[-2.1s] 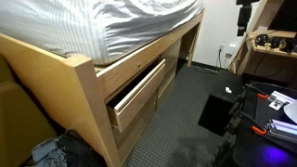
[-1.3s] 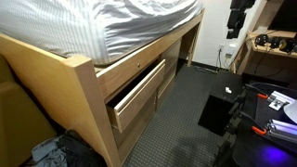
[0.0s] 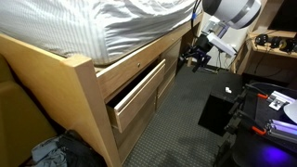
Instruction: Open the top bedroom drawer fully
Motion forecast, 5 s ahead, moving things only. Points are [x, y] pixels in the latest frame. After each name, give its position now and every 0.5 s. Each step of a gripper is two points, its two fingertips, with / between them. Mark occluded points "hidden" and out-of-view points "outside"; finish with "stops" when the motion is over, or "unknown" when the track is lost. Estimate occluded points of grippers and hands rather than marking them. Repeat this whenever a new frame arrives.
gripper: [193, 71]/[180, 65] [173, 66]/[162, 57] [166, 60]/[156, 50] [171, 79]/[160, 71] [170, 82]/[160, 73] [166, 81]/[158, 71] [164, 83]/[156, 73] [162, 81]/[153, 72] [161, 75]/[153, 67] [155, 80]/[148, 70] [155, 82]/[149, 71]

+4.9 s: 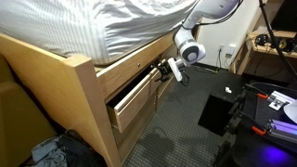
wooden drawer: [136, 95] [136, 95] [136, 95] [136, 95] [136, 95] [136, 95] [137, 96] [140, 98] [140, 99] stops
gripper: [156, 82]/[149, 71] [160, 84]/[152, 75] [161, 84]/[153, 75] [159, 83]/[152, 74] [156, 82]/[149, 73] [154, 82]/[147, 74] [159, 86]/[150, 78] [170, 84]/[159, 79] [174, 70]/[163, 66] [174, 65]/[163, 61] [177, 77]/[165, 74]

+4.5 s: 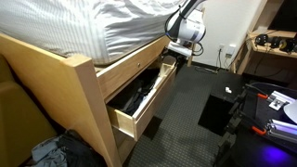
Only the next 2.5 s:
wooden drawer: [141, 99] [142, 100] [143, 101] [145, 102] [151, 105] [152, 106]
gripper: [174, 65]/[163, 61] [177, 78]/[165, 74] [178, 77]/[167, 74] [189, 79]/[177, 77] [194, 80]/[181, 79] [194, 80]/[181, 79]

